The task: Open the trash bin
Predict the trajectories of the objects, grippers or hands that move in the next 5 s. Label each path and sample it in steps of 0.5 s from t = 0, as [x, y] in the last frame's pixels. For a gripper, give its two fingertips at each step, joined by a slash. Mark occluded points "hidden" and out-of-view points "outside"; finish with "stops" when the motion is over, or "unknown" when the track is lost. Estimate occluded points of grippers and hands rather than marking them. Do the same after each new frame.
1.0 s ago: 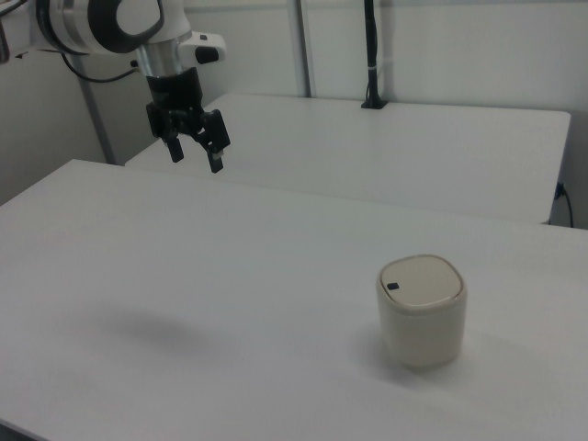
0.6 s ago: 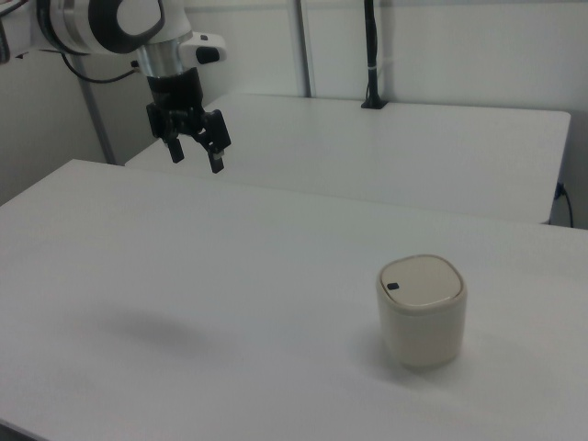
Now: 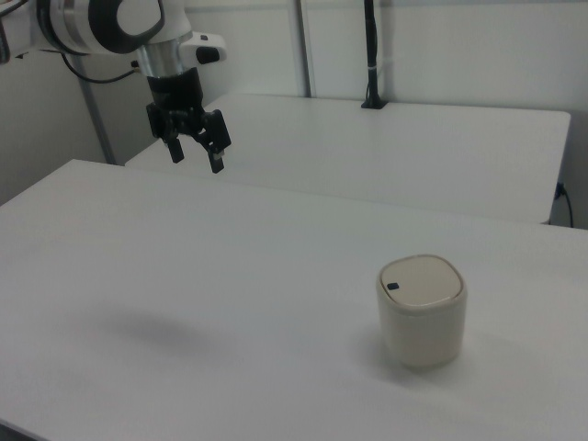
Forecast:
gripper: [218, 170]/[181, 161] [214, 173]/[189, 168] [206, 173]/[198, 172] [212, 175]/[204, 174] [222, 179]/[214, 177] [254, 191]/[247, 189] [281, 208]/[280, 207] [316, 227]/[316, 227] [349, 239]/[349, 238] [379, 247]/[379, 247] [397, 264]/[396, 264]

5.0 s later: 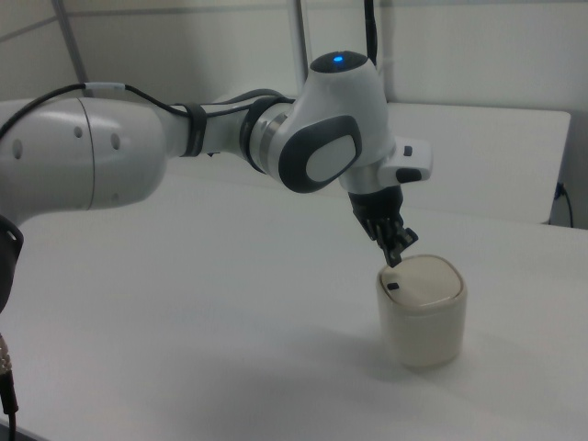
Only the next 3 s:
cream trash bin lid: [424, 280] [424, 280] [424, 280] [424, 280] [432, 269] [440, 259] [446, 252]
gripper: [396, 263]/[396, 263] [400, 280]/[400, 279] [400, 281]/[399, 280] [400, 279]/[399, 278] [351, 215]/[348, 214] [236, 164]/[234, 164] [215, 177]/[210, 176]

